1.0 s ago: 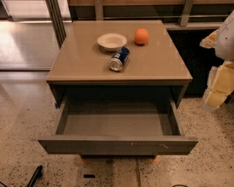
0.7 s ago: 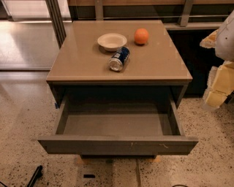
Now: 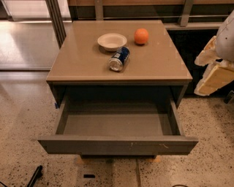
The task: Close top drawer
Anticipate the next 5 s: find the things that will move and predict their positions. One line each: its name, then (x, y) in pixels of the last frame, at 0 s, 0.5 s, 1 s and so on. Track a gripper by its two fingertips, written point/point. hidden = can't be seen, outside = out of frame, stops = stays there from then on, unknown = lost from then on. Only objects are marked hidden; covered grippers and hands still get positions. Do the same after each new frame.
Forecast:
gray top drawer: (118, 127) (118, 127) (118, 127) (118, 127) (118, 127) (118, 127) (118, 127) (118, 127) (118, 127) (119, 125) (119, 122)
robot gripper: (197, 93)/(196, 62) (197, 86)/(196, 68) (197, 79)/(196, 75) (193, 98)/(192, 94) (188, 117)/(188, 113) (186, 131)/(186, 127) (187, 133)/(187, 129) (187, 139)/(187, 135) (185, 151)/(185, 149) (177, 148)/(178, 146) (170, 144)/(170, 142)

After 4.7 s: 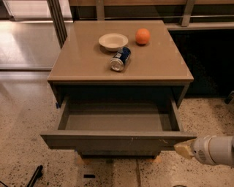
gray top drawer: (119, 125) (119, 121) (118, 117) (118, 112) (118, 108) (118, 104) stops
robot gripper: (175, 148)/(175, 145) (167, 142)/(168, 140) (160, 136)/(161, 134) (155, 130)/(155, 128) (150, 124)/(150, 122) (145, 119)/(146, 117) (144, 119)/(145, 117) (147, 123)/(148, 121) (155, 129)/(156, 127) (161, 133)/(162, 132) (161, 134)/(162, 132)

